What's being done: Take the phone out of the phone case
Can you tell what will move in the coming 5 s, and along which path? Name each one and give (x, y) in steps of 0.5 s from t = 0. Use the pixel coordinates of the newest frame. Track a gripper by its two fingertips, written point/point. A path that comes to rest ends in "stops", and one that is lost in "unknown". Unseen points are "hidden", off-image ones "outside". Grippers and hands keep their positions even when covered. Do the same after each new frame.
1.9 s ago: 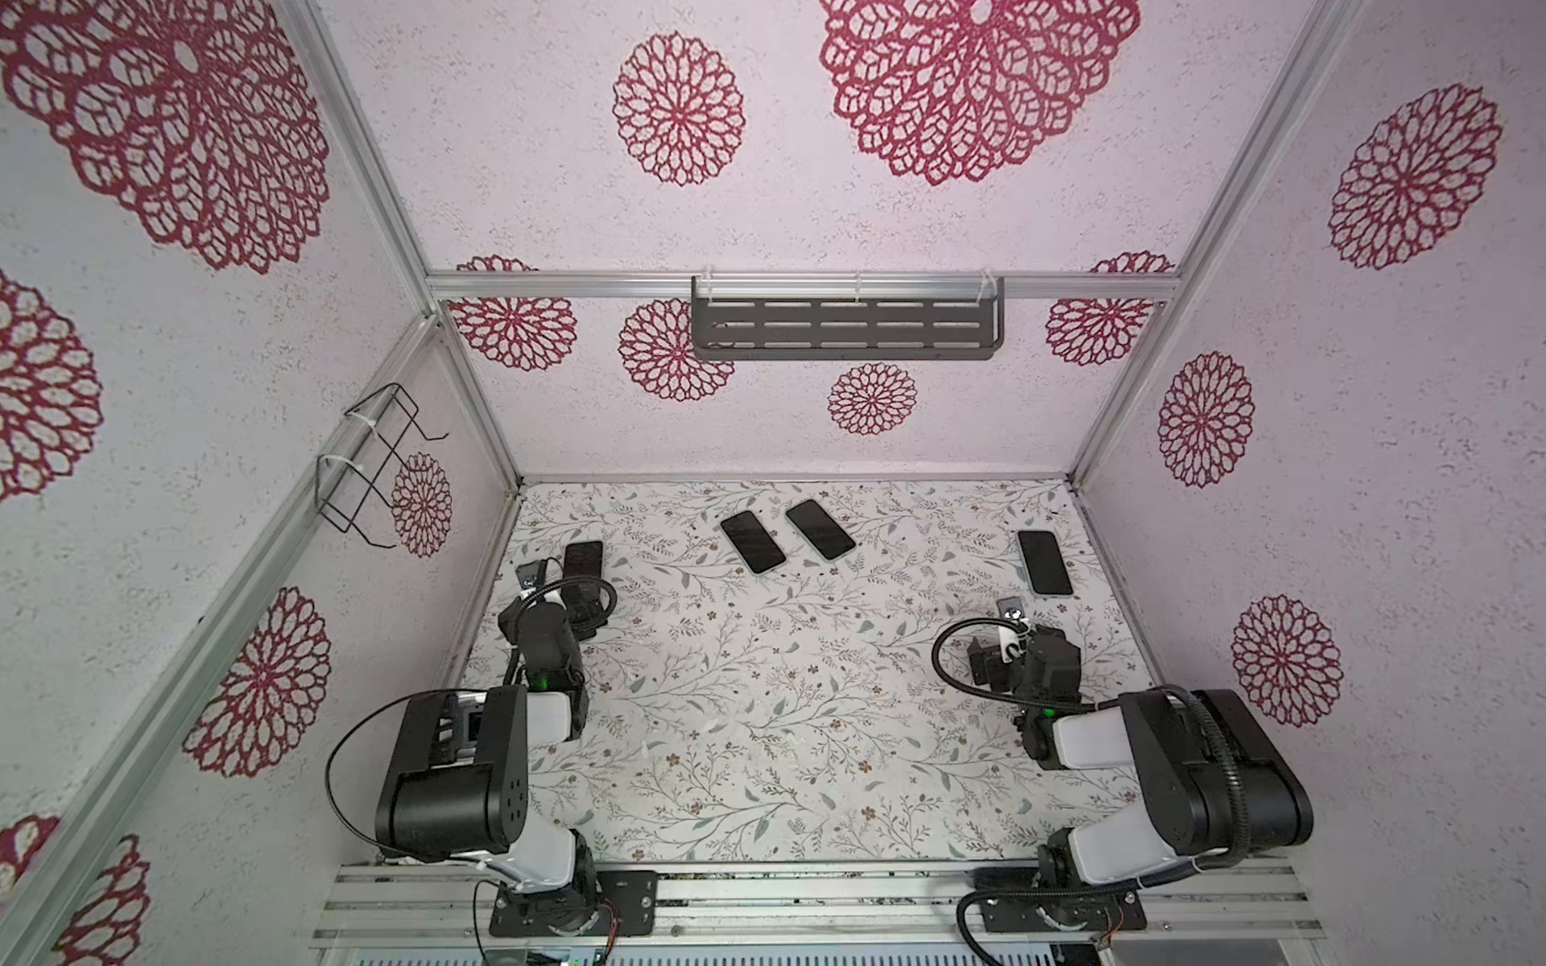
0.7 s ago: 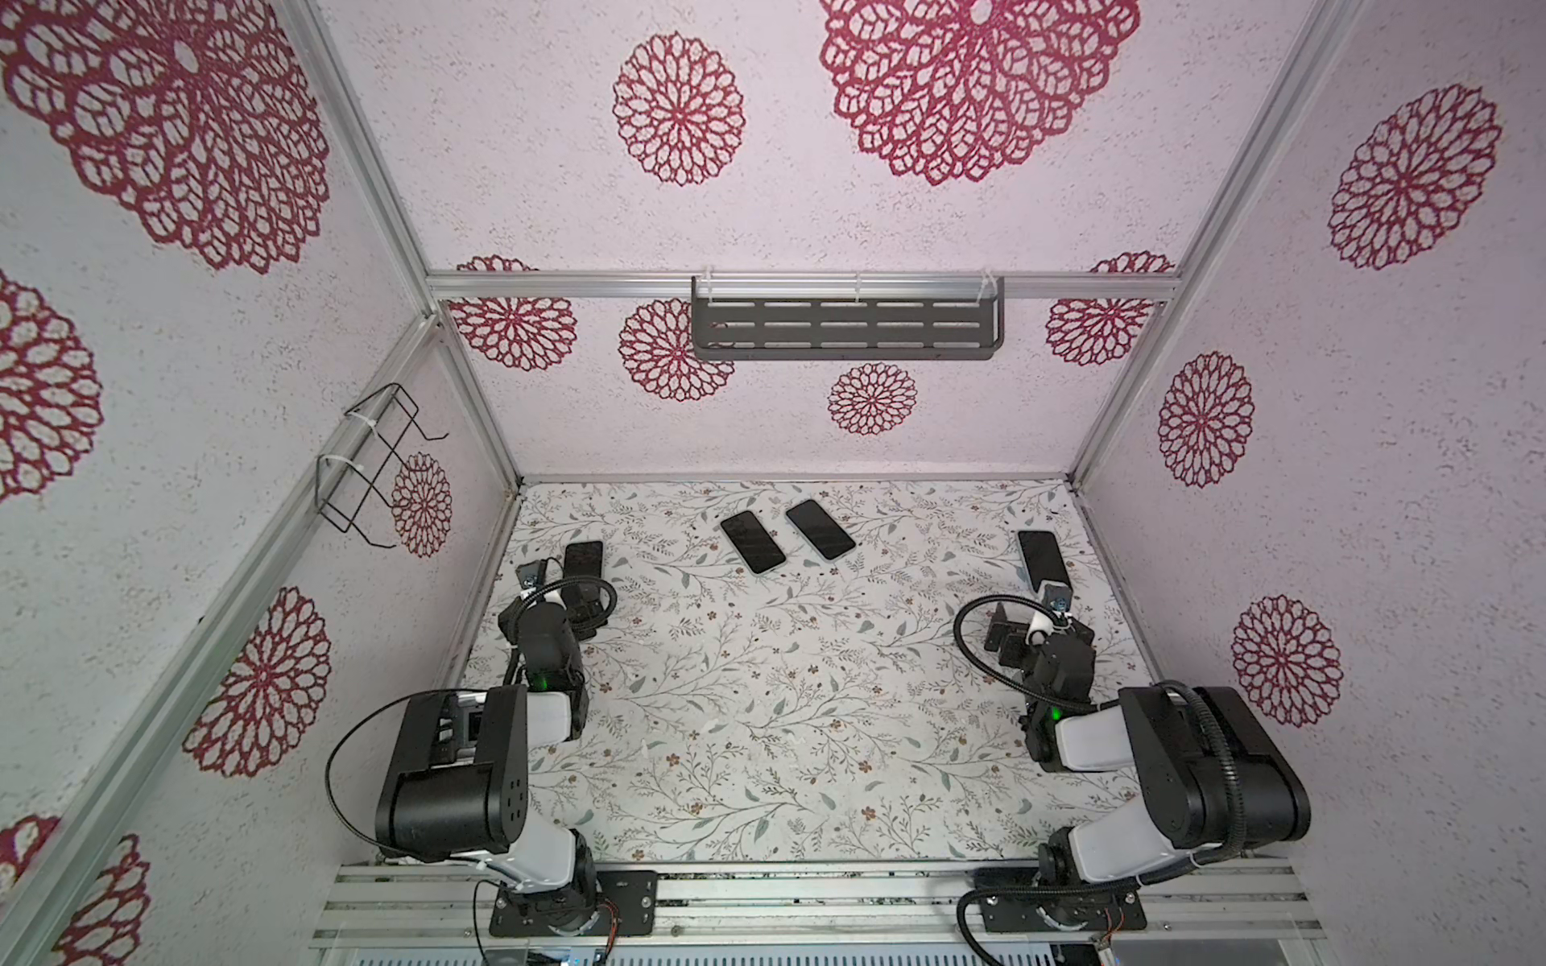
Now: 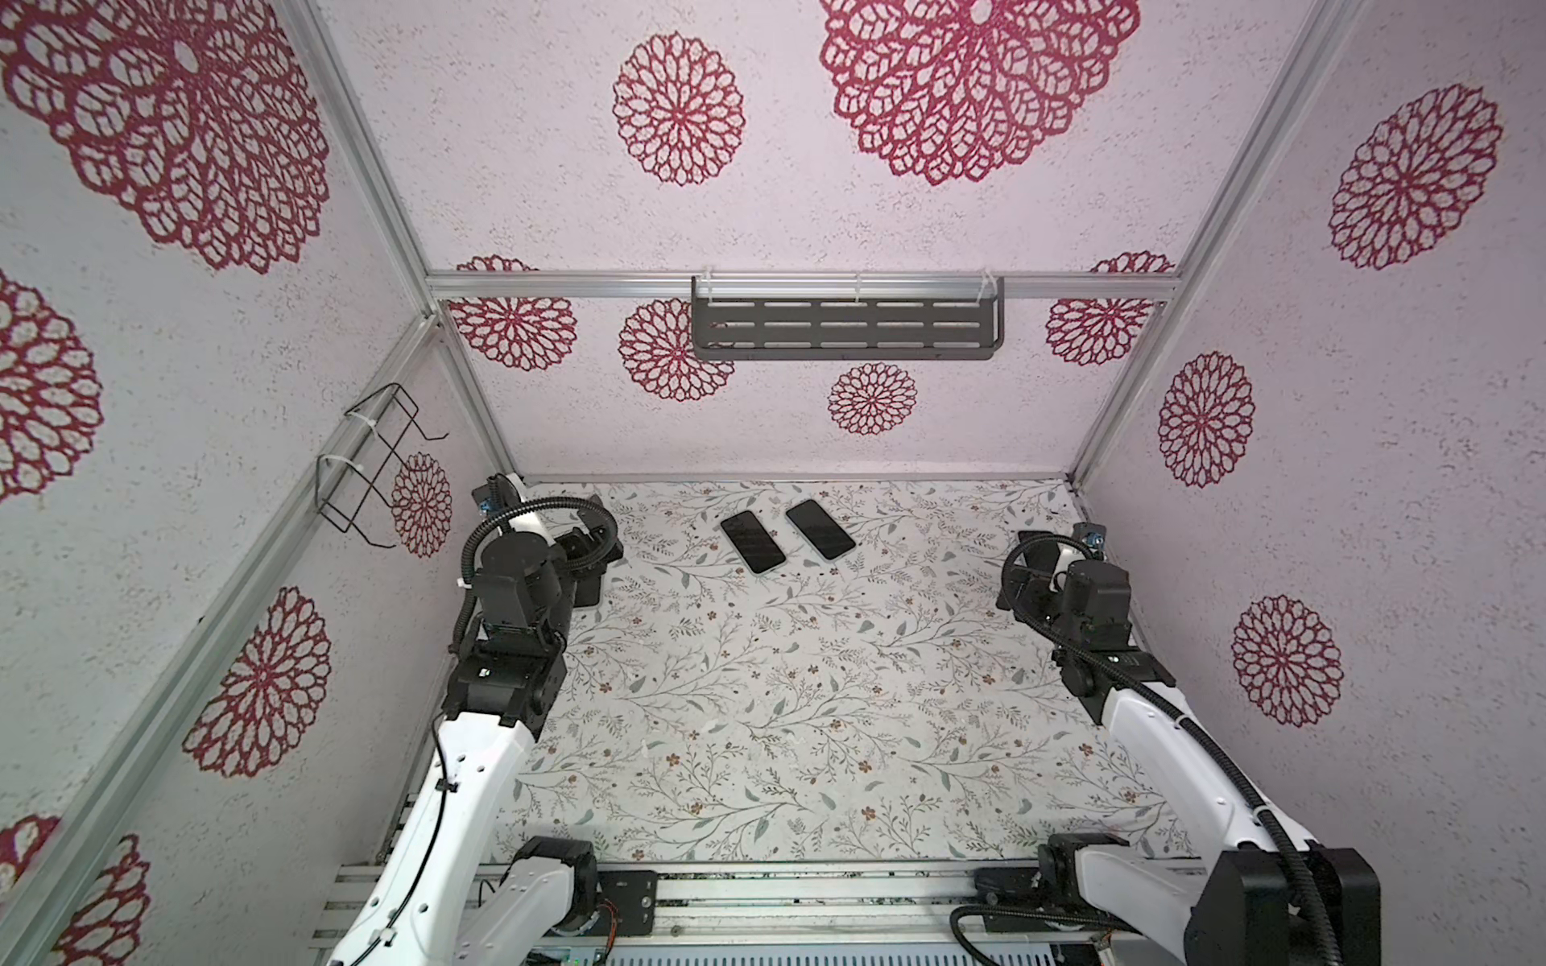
black phone in pale case: (1044, 563) (1044, 563) (1044, 563) (1044, 563) (1044, 563) (1044, 563) (1022, 561) (940, 591) (875, 605) (847, 612) (833, 623)
robot's left gripper: (533, 528)/(599, 502) (588, 587)/(646, 555) (649, 606)/(709, 584) (661, 604)/(720, 583) (667, 598)/(725, 576) (667, 599)/(725, 578) (666, 606)/(725, 585) (699, 617)/(748, 588) (757, 628)/(797, 595) (792, 636)/(826, 600) (806, 622)/(826, 597)
robot's right gripper: (1009, 569)/(1073, 584) (1016, 563)/(1079, 580) (1020, 566)/(1077, 579) (1023, 562)/(1077, 573) (1022, 570)/(1072, 580) (1024, 571)/(1067, 579) (1011, 573)/(1052, 578) (923, 601)/(960, 602) (859, 619)/(890, 620) (843, 633)/(871, 635) (830, 644)/(857, 645)

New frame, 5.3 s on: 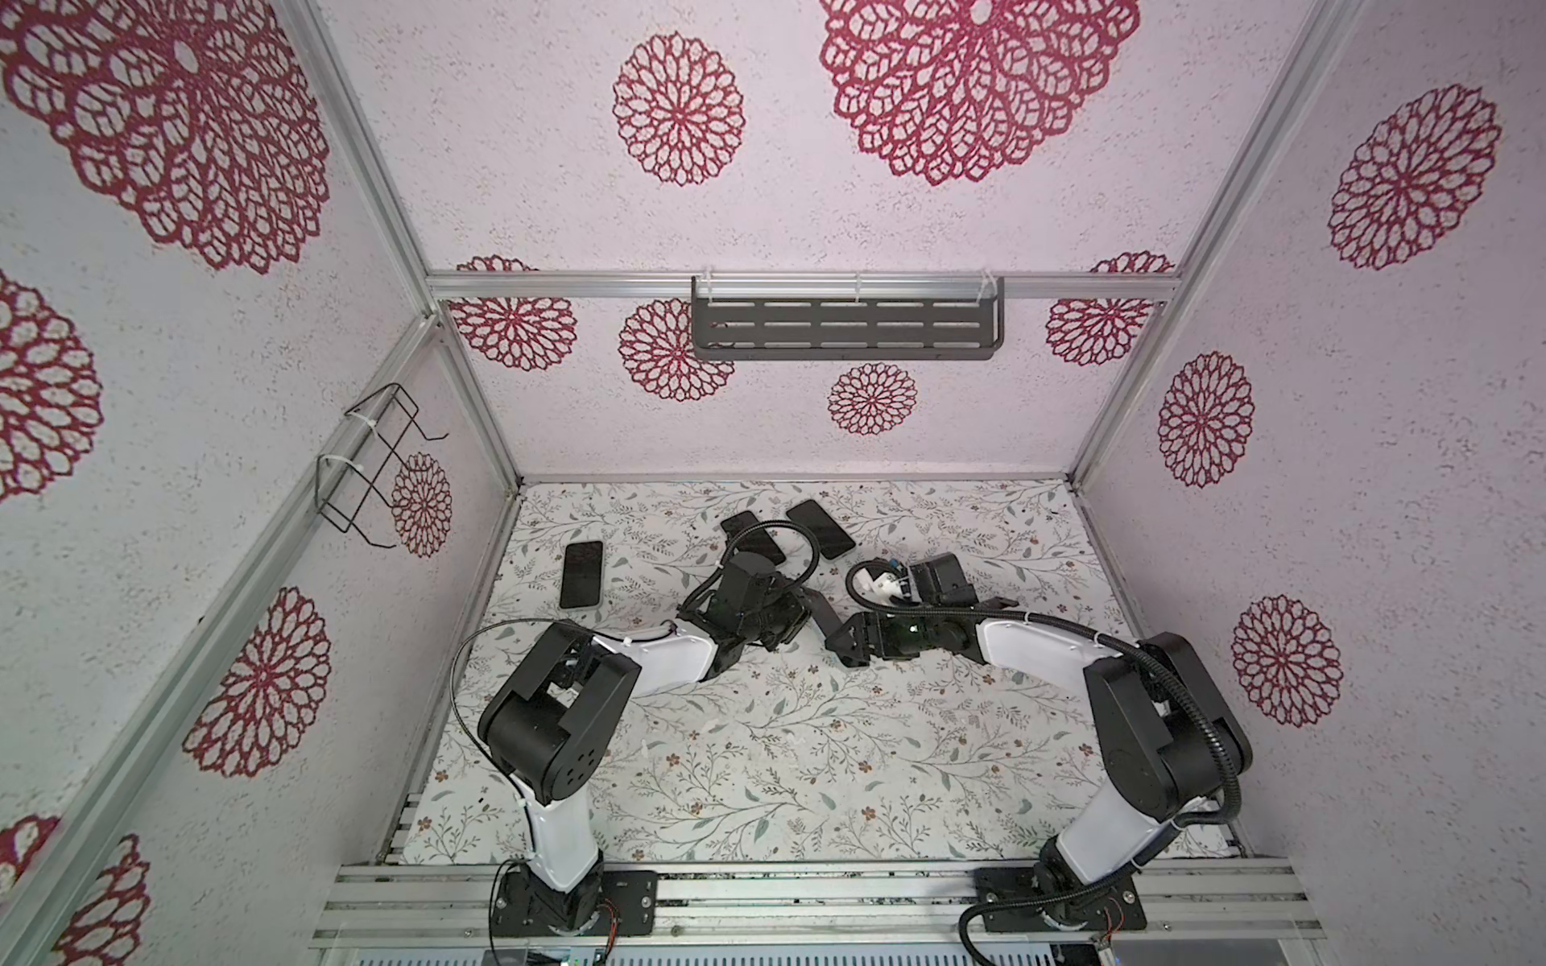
black phone in pale case: (829, 625) (786, 591) (744, 557) (733, 539) (740, 534) (741, 534) (750, 540) (761, 548) (774, 542) stops
robot's left gripper: (812, 613)/(824, 598) (816, 611)/(819, 607) (713, 537)/(716, 533) (709, 526)/(711, 522) (713, 524)/(714, 520) (715, 525)/(716, 521) (717, 525)/(718, 521) (724, 529)/(725, 523) (747, 527)/(747, 521) (737, 495)/(739, 489) (773, 492)/(776, 490)
robot's right gripper: (827, 645)/(854, 646) (838, 642)/(852, 643) (860, 609)/(872, 614) (816, 582)/(809, 585) (787, 578)/(780, 581) (781, 580)/(776, 582) (779, 577)/(777, 578) (783, 589)/(781, 589) (795, 607)/(795, 606) (827, 627)/(843, 604) (843, 633)/(851, 601)

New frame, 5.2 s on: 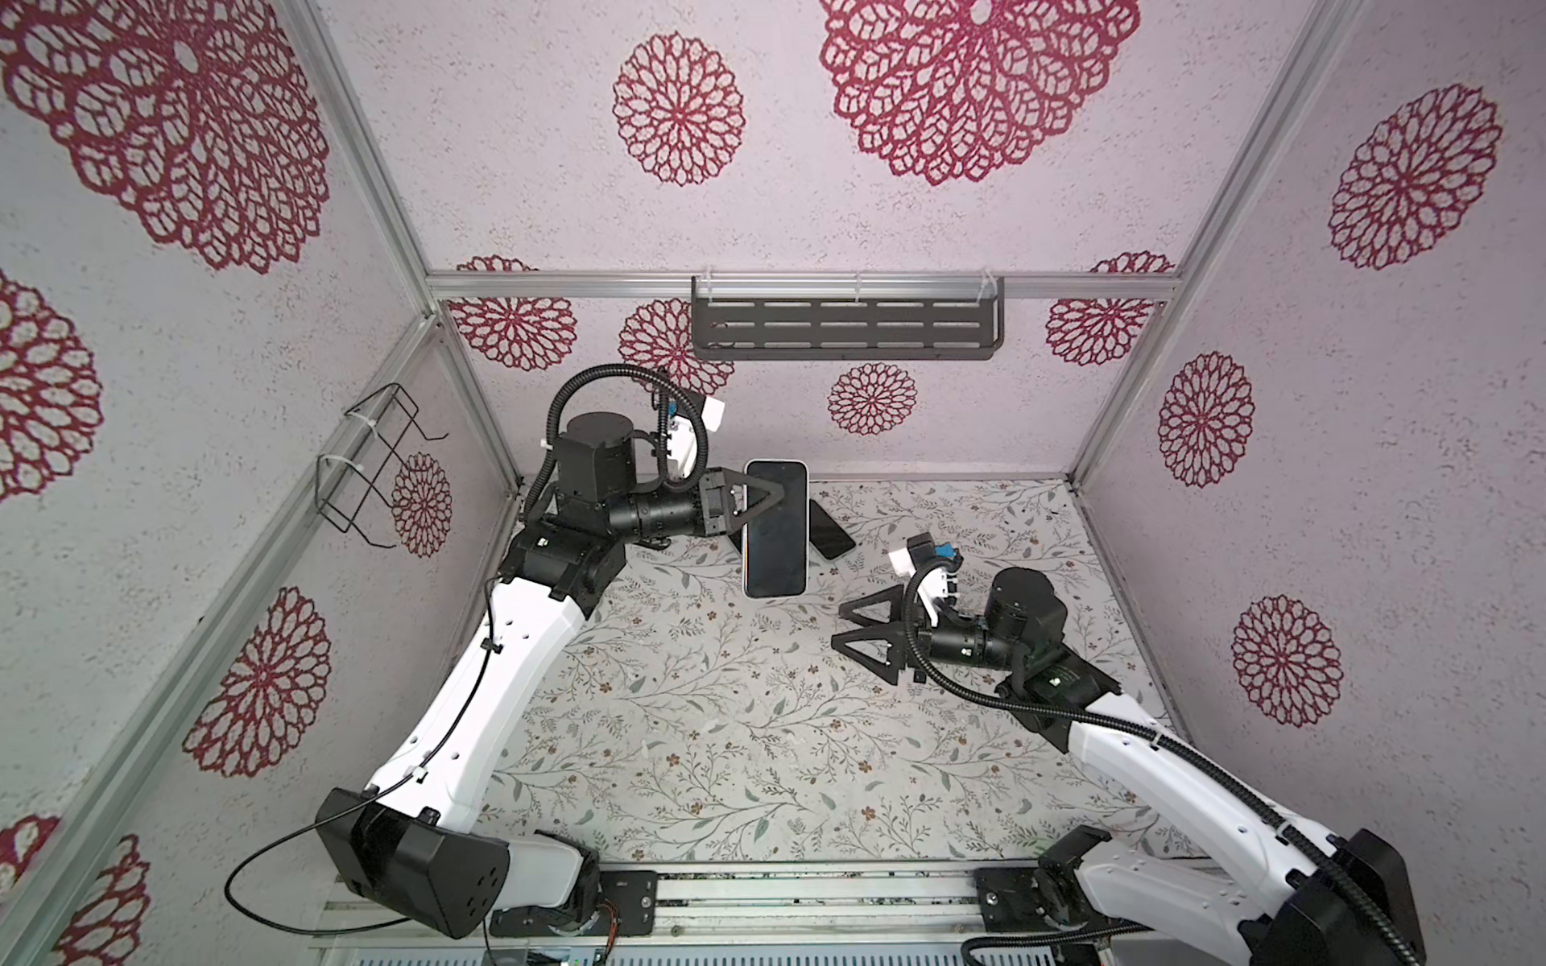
black phone in pale case: (775, 529) (780, 543) (783, 555) (787, 555) (792, 554) (799, 541) (812, 526) (828, 533) (816, 536) stops
robot's left gripper: (777, 492)/(780, 492) (787, 515)/(790, 516) (793, 521)/(796, 523) (799, 521)/(802, 523) (799, 520)/(802, 522) (808, 507)/(810, 506) (814, 489)/(816, 487) (833, 499)/(834, 495) (815, 493)/(817, 492) (815, 505)/(818, 506) (821, 510)/(824, 511)
robot's right gripper: (833, 641)/(840, 611) (807, 644)/(808, 615) (797, 635)/(798, 615) (797, 630)/(797, 615) (797, 625)/(797, 618) (808, 616)/(808, 609) (820, 597)/(823, 589) (835, 593)/(840, 585) (844, 617)/(856, 576) (828, 635)/(828, 606) (819, 631)/(818, 609)

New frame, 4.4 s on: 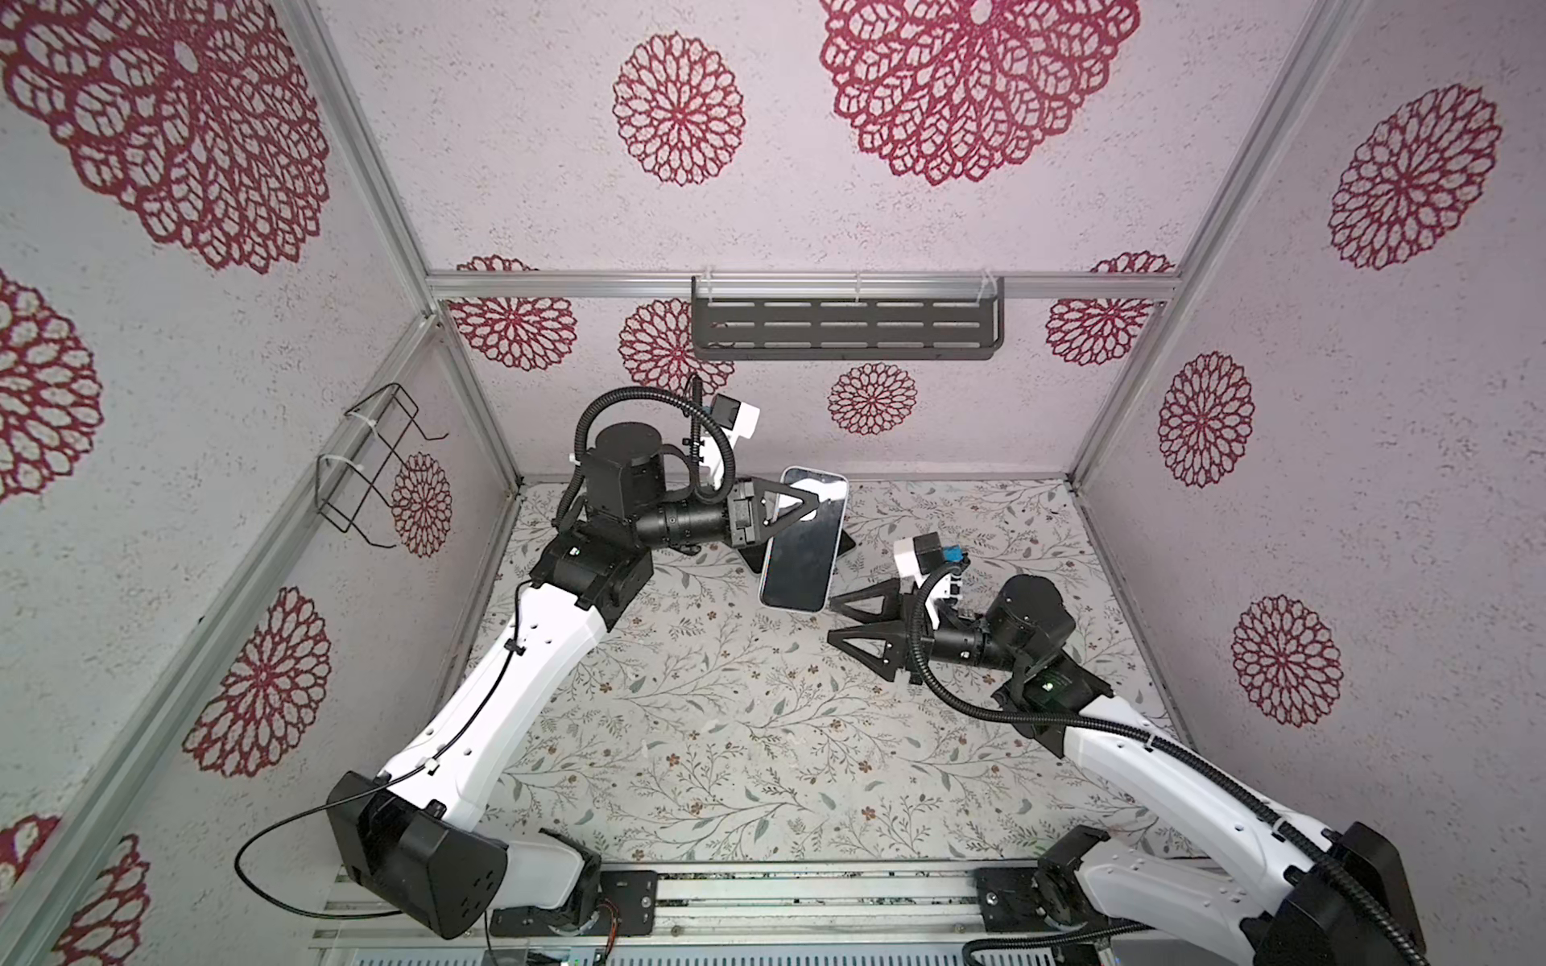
robot's left gripper: (814, 502)/(816, 502) (820, 509)/(823, 510) (825, 512)/(827, 513) (829, 513)/(831, 515) (847, 501)/(849, 500) (854, 487)/(856, 486) (884, 516)/(886, 512) (850, 491)/(852, 488) (846, 504)/(849, 503) stops
robot's right gripper: (829, 635)/(831, 604) (820, 632)/(819, 610) (817, 625)/(816, 609) (816, 625)/(816, 619) (824, 614)/(824, 608) (834, 598)/(836, 590) (856, 568)/(857, 566) (861, 614)/(880, 575) (839, 616)/(844, 586) (831, 625)/(832, 606) (828, 620)/(828, 606)

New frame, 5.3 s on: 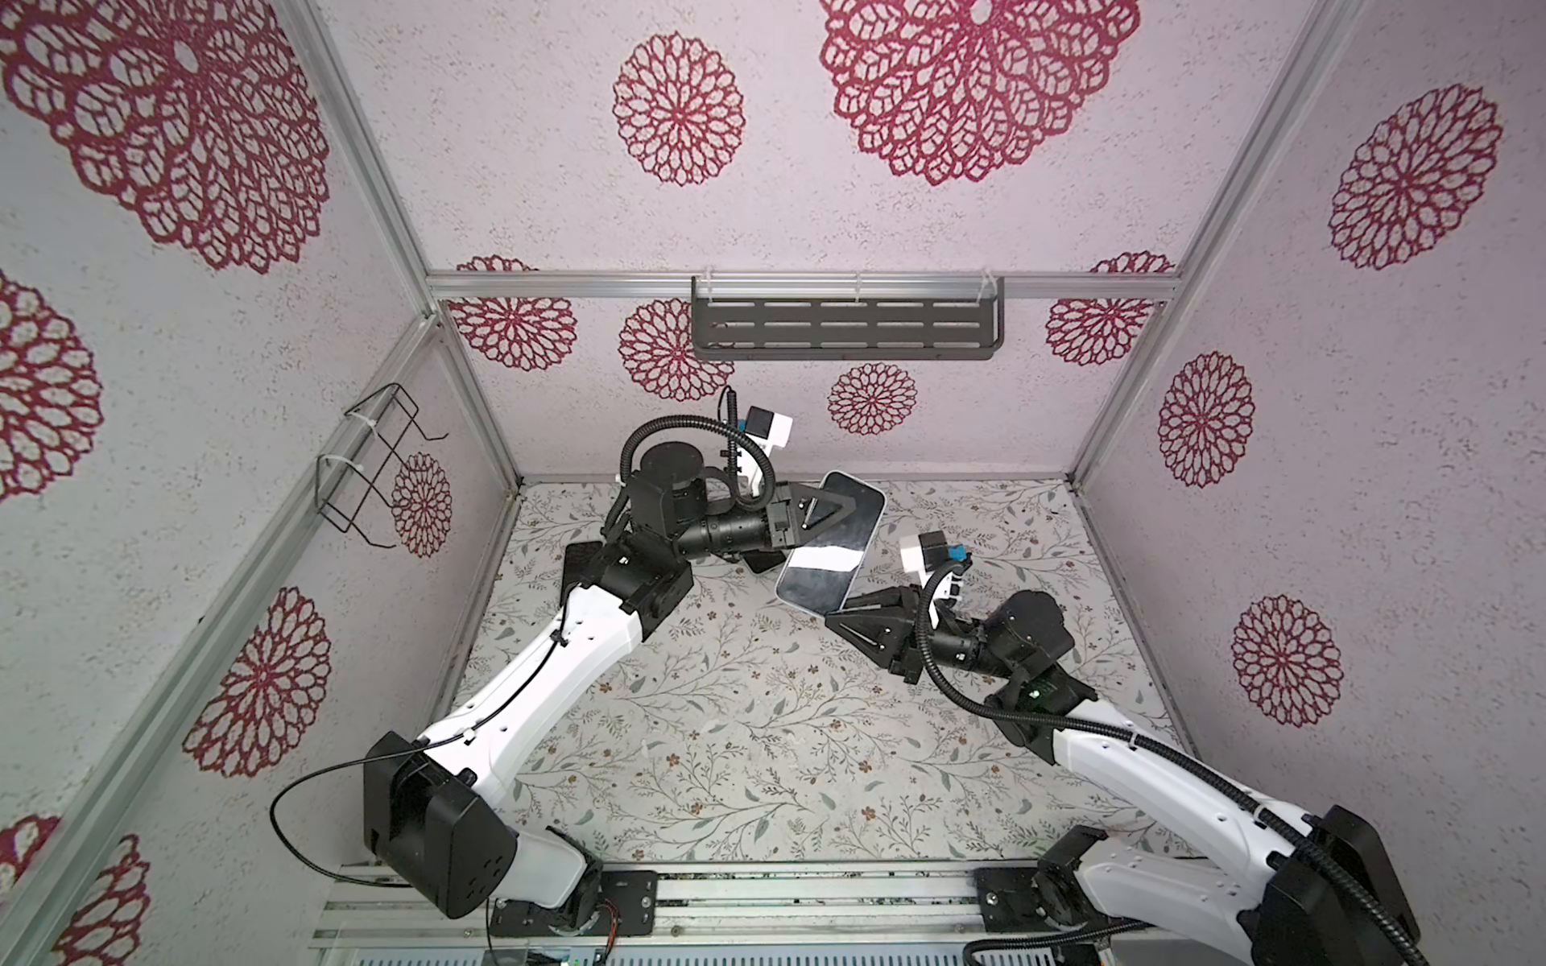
black phone in pale case: (831, 543) (836, 546) (848, 546) (882, 545) (892, 551) (862, 551) (841, 551) (844, 552) (848, 548) (853, 547) (865, 543)
robot's left gripper: (851, 507)/(854, 506) (855, 510)/(857, 510) (873, 510)/(875, 510) (880, 485)/(882, 482) (938, 538)/(940, 535) (878, 504)/(880, 503) (867, 516)/(870, 517) (871, 515)/(874, 517) (873, 511)/(876, 512) (876, 508)/(879, 510) (891, 516)/(893, 515)
robot's right gripper: (826, 621)/(826, 610) (827, 623)/(826, 618) (838, 623)/(839, 617) (859, 596)/(861, 589) (864, 593)/(866, 591) (881, 620)/(900, 577) (853, 636)/(853, 600) (838, 631)/(835, 607) (834, 625)/(831, 609) (832, 617)/(831, 613) (847, 622)/(846, 617)

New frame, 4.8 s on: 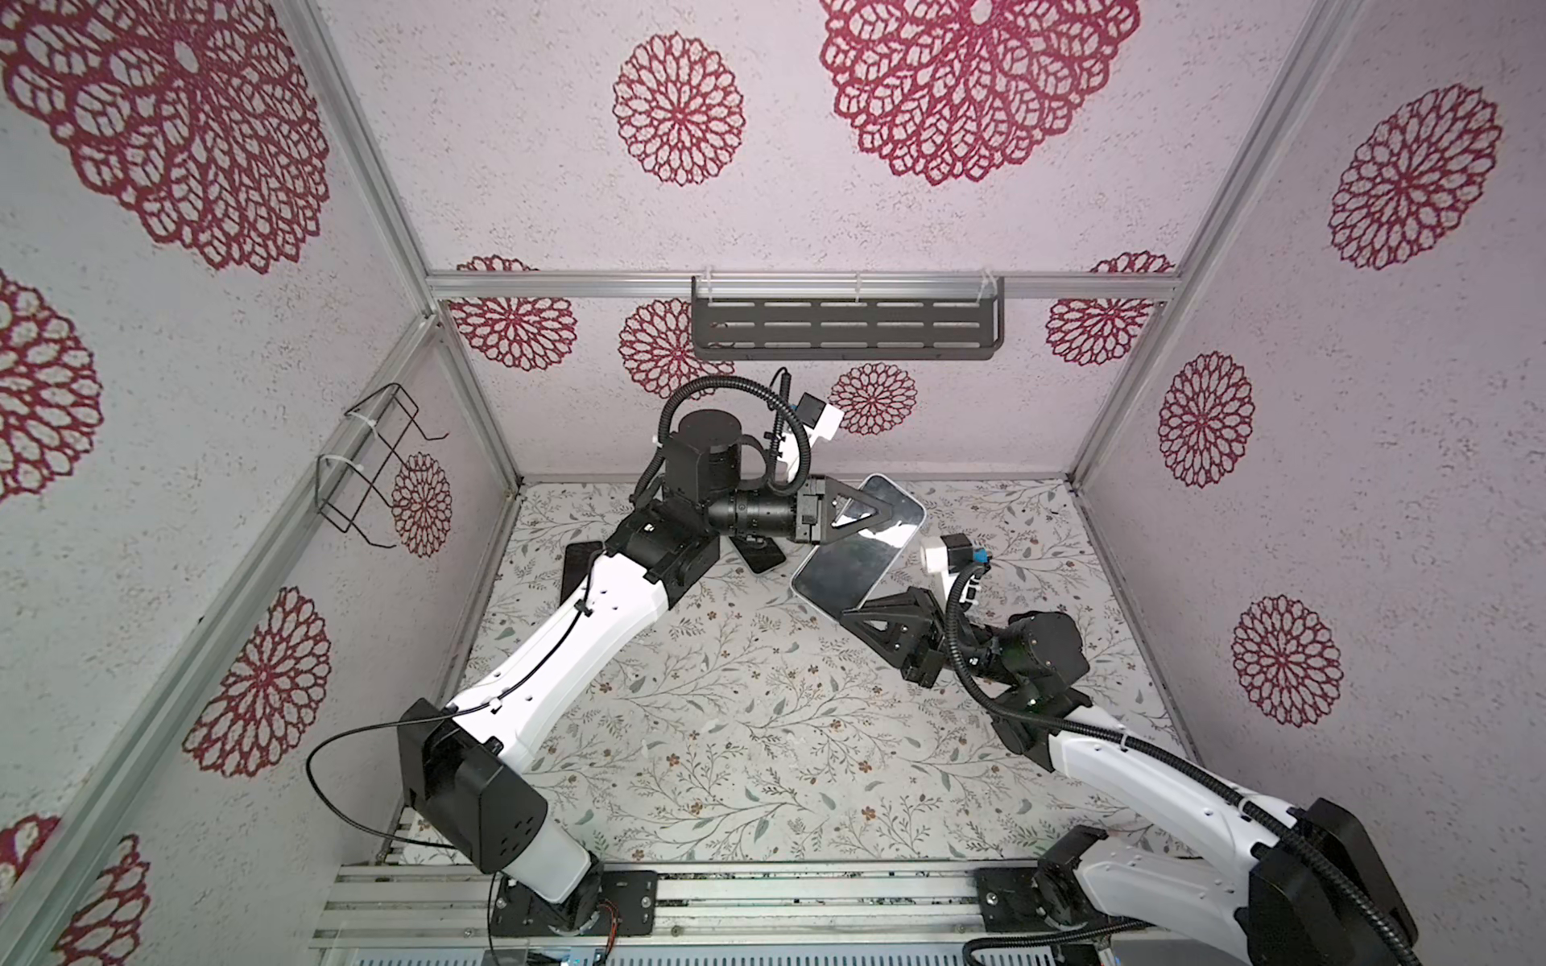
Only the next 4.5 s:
black phone in pale case: (860, 546) (873, 539) (903, 542) (885, 537) (859, 535) (854, 545) (855, 539) (858, 537) (862, 531) (882, 539)
robot's left gripper: (885, 509)/(887, 509) (898, 511)/(899, 509) (916, 496)/(916, 492) (928, 530)/(930, 525) (875, 492)/(877, 489) (869, 502)/(872, 501) (871, 498)/(874, 497) (877, 496)/(880, 495) (884, 491)/(886, 491) (907, 500)/(909, 498)
robot's right gripper: (839, 620)/(838, 615) (856, 617)/(856, 611) (875, 609)/(878, 600) (877, 622)/(879, 617) (875, 606)/(888, 564) (855, 626)/(857, 595) (851, 620)/(851, 604) (851, 616)/(851, 604) (851, 613)/(850, 606) (863, 621)/(864, 612)

